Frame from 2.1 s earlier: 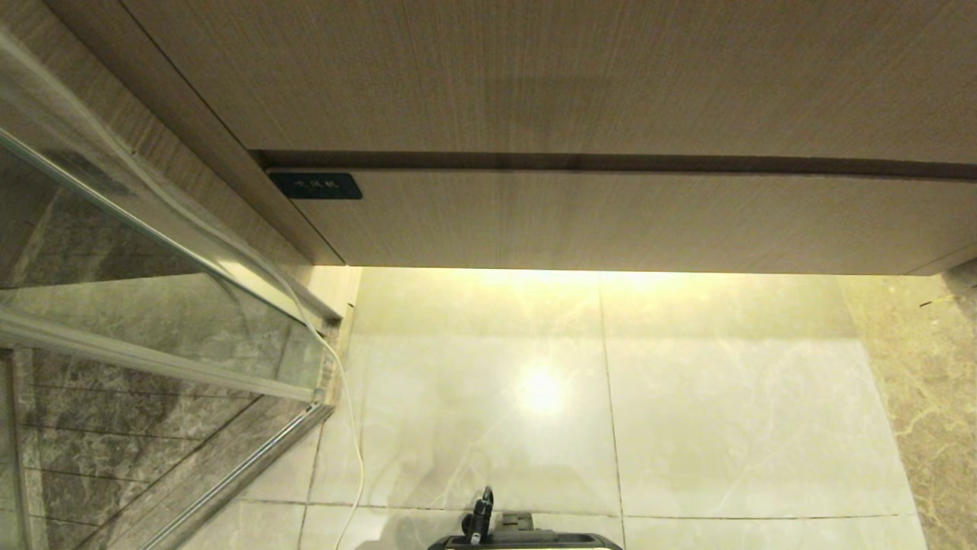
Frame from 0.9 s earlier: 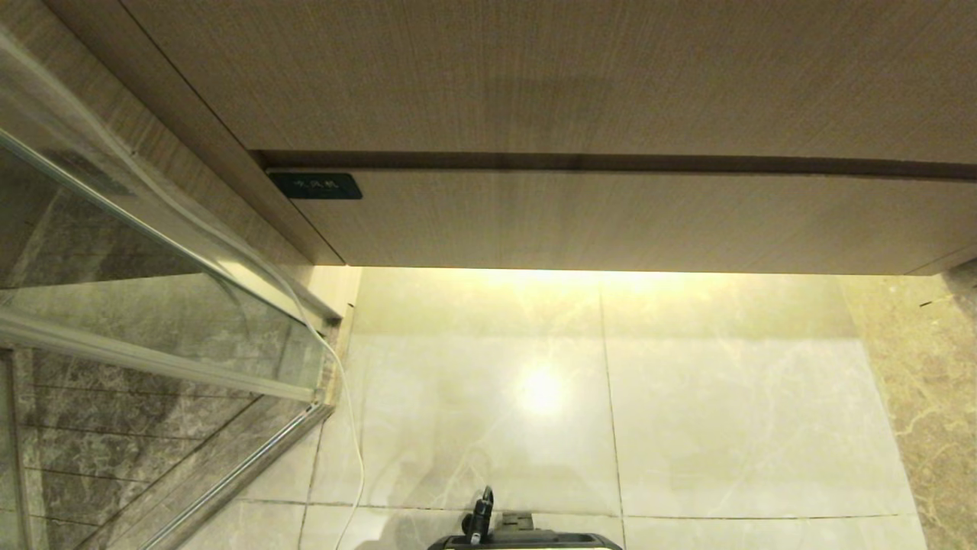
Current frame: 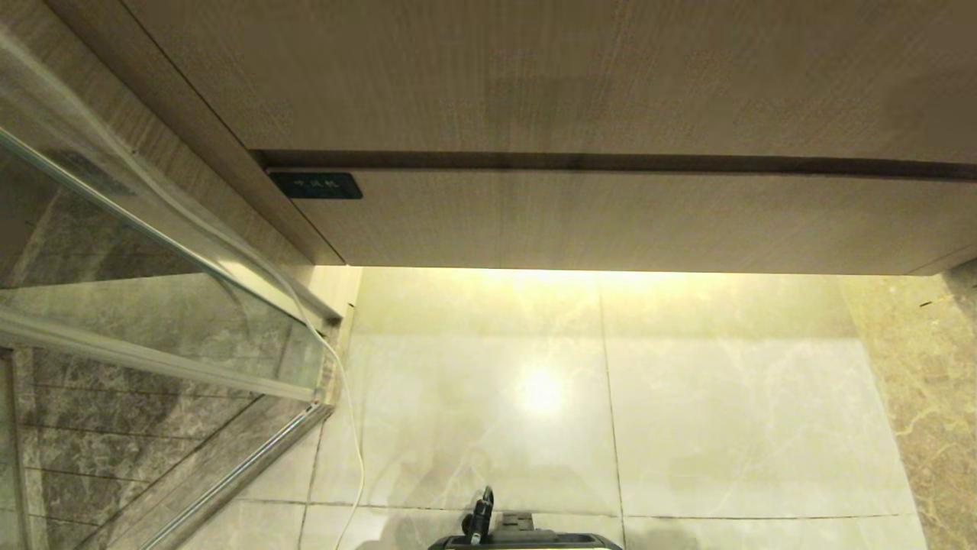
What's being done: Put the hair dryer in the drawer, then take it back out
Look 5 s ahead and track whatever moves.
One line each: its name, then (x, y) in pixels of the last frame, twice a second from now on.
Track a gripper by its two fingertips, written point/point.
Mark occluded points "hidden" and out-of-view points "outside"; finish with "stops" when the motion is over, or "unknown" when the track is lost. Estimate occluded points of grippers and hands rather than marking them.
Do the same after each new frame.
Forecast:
wooden drawer: (626, 220) (626, 220) (626, 220) (626, 220) (626, 220) (626, 220) (626, 220) (626, 220) (626, 221) (626, 236) (626, 269)
robot's right gripper: outside outside/(975, 312) (885, 366)/(888, 274) (803, 278)/(822, 178) (750, 266)/(769, 168) (725, 266)/(742, 175) (708, 250)/(728, 163) (697, 249)/(717, 166) (700, 264)/(719, 185) (726, 297)/(741, 219) (739, 317)/(752, 239)

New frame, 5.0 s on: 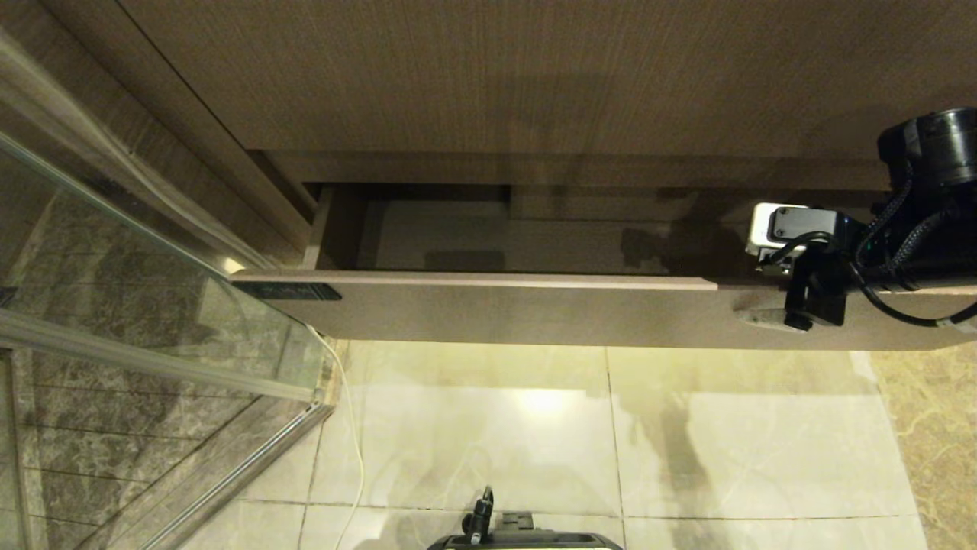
wooden drawer: (626, 269) (626, 284) (627, 296) (629, 307) (629, 319) (631, 334) (636, 343) (641, 348) (635, 354) (626, 364) (616, 372)
robot's right gripper: (739, 317)/(752, 239) (812, 399)/(813, 308) (921, 477)/(931, 358) outside outside outside outside outside outside outside outside

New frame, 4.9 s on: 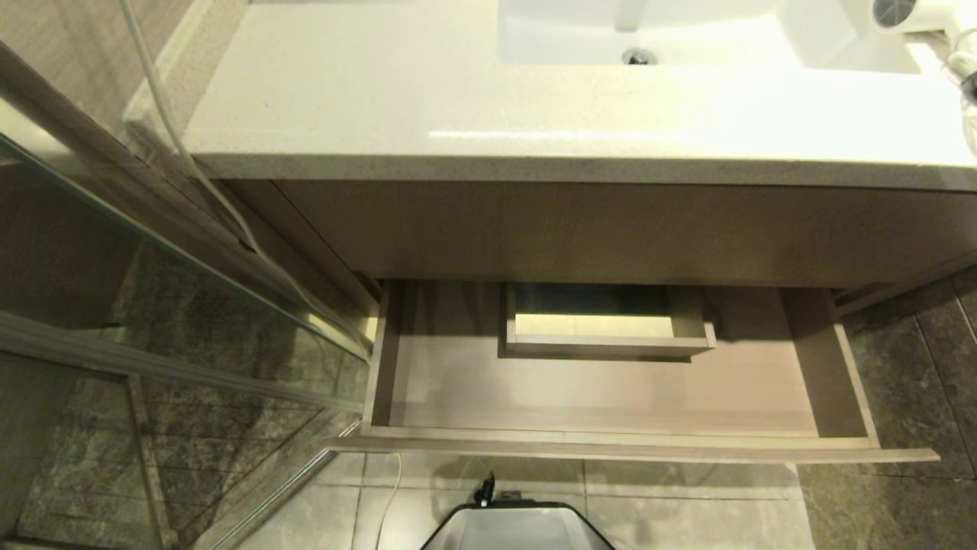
wooden drawer: (617, 371) (609, 378) (613, 390) (618, 429) (623, 466) (624, 481) stops
white hair dryer: (945, 27) (924, 62) (930, 72) (944, 98) (955, 132) (959, 147) stops

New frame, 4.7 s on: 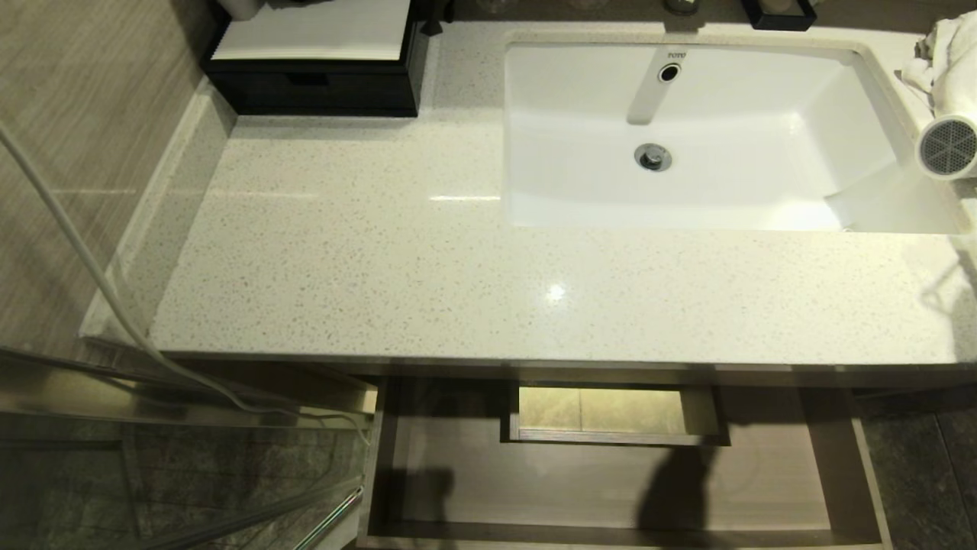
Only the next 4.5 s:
white hair dryer: (959, 147) (959, 147) (959, 147) (959, 147) (959, 147) (959, 147) (951, 149) (954, 140) (959, 128) (964, 117)

